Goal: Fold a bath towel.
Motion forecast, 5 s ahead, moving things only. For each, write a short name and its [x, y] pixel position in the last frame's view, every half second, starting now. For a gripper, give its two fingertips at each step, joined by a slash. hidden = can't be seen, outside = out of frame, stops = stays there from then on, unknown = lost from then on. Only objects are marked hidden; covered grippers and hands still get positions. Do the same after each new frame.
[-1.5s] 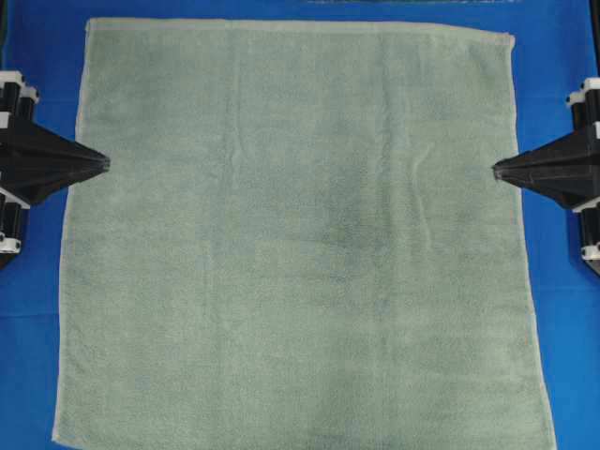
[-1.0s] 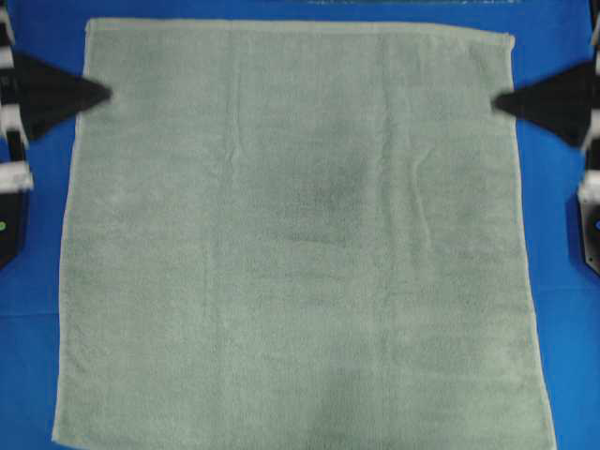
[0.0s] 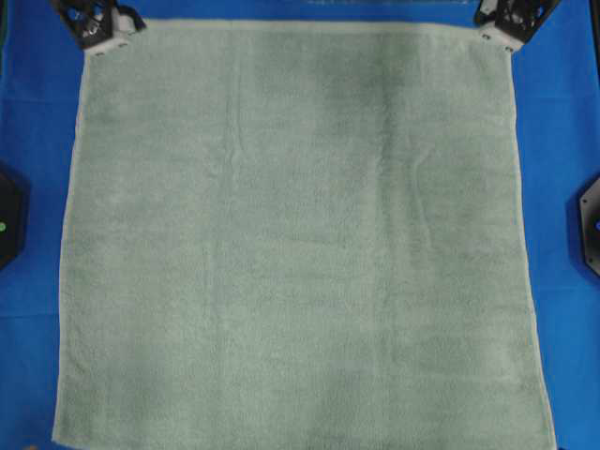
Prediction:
pale green bath towel: [300, 239] [300, 239] [300, 239] [300, 238] [300, 236] [301, 281] [300, 323] [299, 339] stops
robot's left gripper: outside/[145, 33] outside/[164, 46] [162, 20]/[168, 49] [158, 41]/[159, 50] [140, 25]/[141, 35] [154, 188]/[154, 198] [136, 386]/[134, 397] [152, 437]/[150, 448] [147, 415]/outside [123, 316]/[119, 380] [114, 223]/[120, 281]
robot's right gripper: [468, 24]/outside [454, 48]/[468, 14] [454, 43]/[464, 19] [450, 47]/[457, 29] [461, 47]/[468, 26] [469, 219]/[473, 198] [493, 424]/[493, 399] outside/[493, 448] outside/[497, 431] [487, 372]/[499, 313] [478, 268]/[498, 215]

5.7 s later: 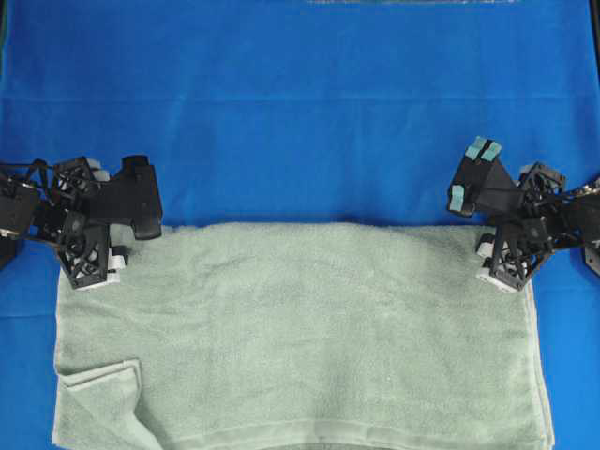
pale green bath towel: [299, 339] [299, 288] [299, 236] [305, 202] [320, 194] [323, 212] [323, 239] [304, 233] [286, 221] stops
robot's left gripper: [123, 208]/[131, 255] [116, 230]/[118, 242] [93, 214]/[96, 229] [122, 297]/[125, 315] [169, 351]/[171, 372] [206, 432]/outside [166, 335]/[170, 353] [94, 242]/[100, 253] [76, 218]/[99, 254] [60, 199]/[90, 246] [60, 195]/[89, 242]
robot's right gripper: [471, 253]/[491, 209] [473, 239]/[482, 220] [489, 178]/[502, 153] [490, 16]/outside outside [587, 36]/outside [476, 44]/[498, 22] [393, 18]/outside [369, 18]/outside [439, 43]/outside [446, 74]/[482, 30]

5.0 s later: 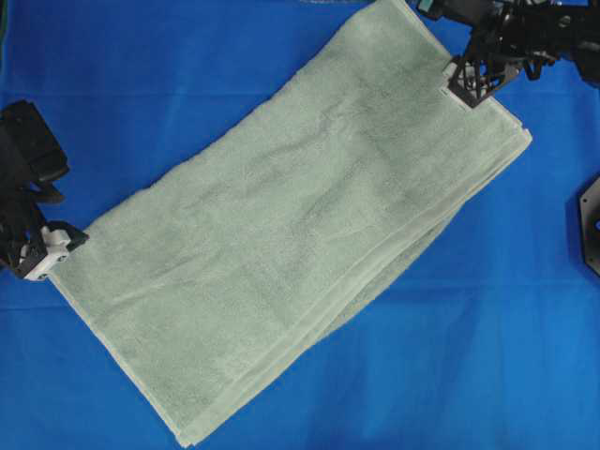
pale green bath towel: [286, 221] [287, 221] [287, 221] [273, 232] [242, 255] stops
robot's left gripper: [60, 195]/[89, 243] [61, 196]/[90, 243] [61, 196]/[90, 243] [66, 195]/[94, 243] [67, 195]/[93, 244] [67, 194]/[93, 244] [70, 193]/[93, 246] [104, 225]/[98, 288] [133, 312]/[91, 367] [167, 345]/[126, 390] [154, 353]/[141, 367]
robot's right gripper: [447, 77]/[483, 34] [453, 97]/[485, 61] [457, 99]/[472, 84] [407, 122]/[422, 106] [270, 241]/[280, 219] [258, 250]/[269, 229] [252, 255]/[278, 200] [353, 193]/[386, 142] [372, 172]/[407, 125] [376, 167]/[411, 120] [378, 166]/[412, 119]

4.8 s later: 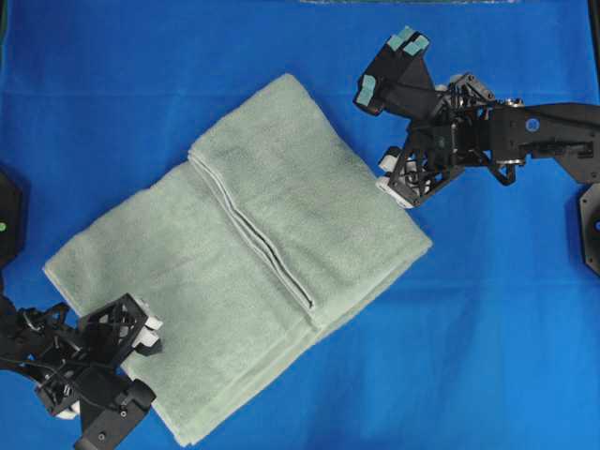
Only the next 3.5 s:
pale green bath towel: [240, 258] [241, 255] [256, 235] [295, 206] [304, 201] stops
robot's left gripper: [164, 344]/[127, 382] [151, 350]/[142, 359] [156, 282]/[145, 290] [345, 182]/[333, 185] [372, 187]/[361, 192] [416, 139]/[383, 196] [348, 127]/[343, 199] [215, 128]/[212, 210]
robot's right gripper: [377, 166]/[411, 119] [388, 167]/[421, 120] [422, 170]/[455, 122] [443, 176]/[475, 127] [450, 180]/[481, 130] [449, 180]/[480, 130] [447, 169]/[477, 117] [450, 146]/[478, 85]

